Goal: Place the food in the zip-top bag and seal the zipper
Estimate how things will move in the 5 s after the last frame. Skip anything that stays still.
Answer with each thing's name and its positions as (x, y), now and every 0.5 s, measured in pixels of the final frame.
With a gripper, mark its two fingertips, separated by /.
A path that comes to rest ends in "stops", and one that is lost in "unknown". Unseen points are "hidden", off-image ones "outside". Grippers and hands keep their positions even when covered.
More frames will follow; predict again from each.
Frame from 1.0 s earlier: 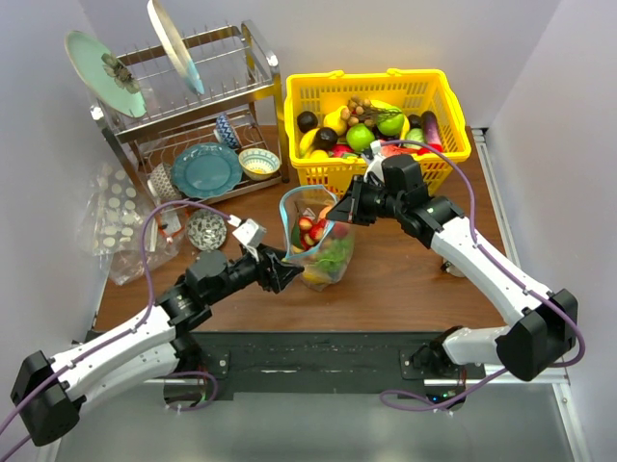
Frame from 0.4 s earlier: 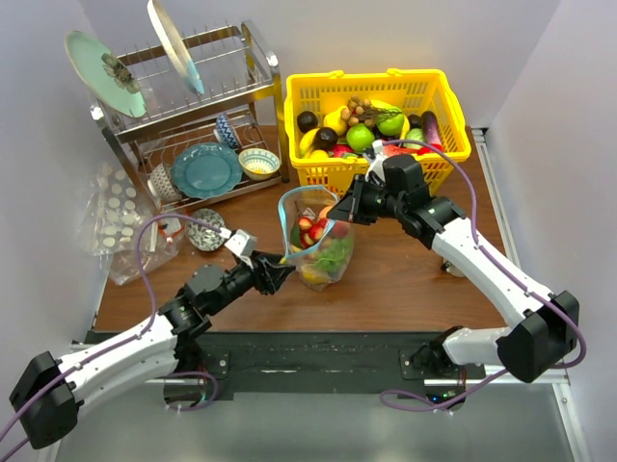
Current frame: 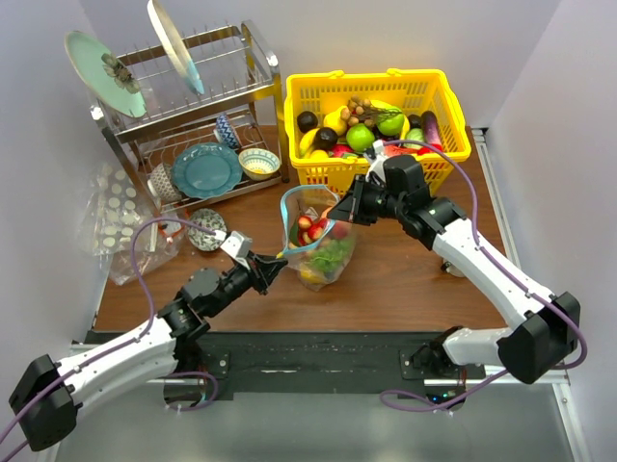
clear zip-top bag of produce: (318, 235) (311, 234) (310, 241) (312, 247) (311, 249) (310, 250) (309, 251) (307, 254) (303, 261) (300, 263) (296, 261)
robot's left gripper: (286, 258)/(286, 258) (281, 243)/(281, 243) (282, 246)/(282, 246) (286, 253)/(286, 253) (286, 254)/(286, 254) (286, 253)/(286, 253) (285, 254)/(285, 254) (279, 251)/(279, 251) (268, 245)/(268, 245) (252, 237)/(252, 237) (240, 229)/(240, 229)
robot's right gripper: (329, 214)/(329, 214) (335, 216)/(335, 216) (340, 214)/(349, 213) (299, 224)/(306, 206) (284, 250)/(282, 232) (284, 256)/(282, 243) (283, 249)/(283, 249) (281, 248)/(281, 248) (286, 245)/(286, 244) (299, 246)/(299, 245) (324, 247)/(324, 246)

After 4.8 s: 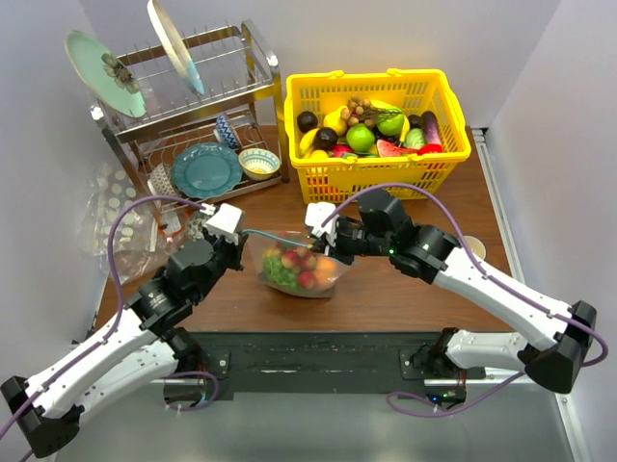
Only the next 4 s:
clear zip-top bag of produce: (298, 264) (294, 256) (295, 255) (298, 245) (295, 225) (292, 213) stops
robot's left gripper: (244, 231)/(244, 231) (235, 227)/(235, 227) (237, 226)/(237, 226) (242, 215)/(242, 215) (244, 190)/(244, 190) (228, 173)/(254, 179) (204, 186)/(241, 190) (201, 215)/(237, 222) (203, 223)/(238, 231)
robot's right gripper: (313, 246)/(313, 246) (342, 245)/(342, 244) (349, 243)/(350, 243) (349, 224)/(350, 224) (345, 197)/(346, 196) (328, 189)/(352, 170) (352, 186)/(389, 173) (393, 227)/(429, 227) (402, 238)/(438, 242)

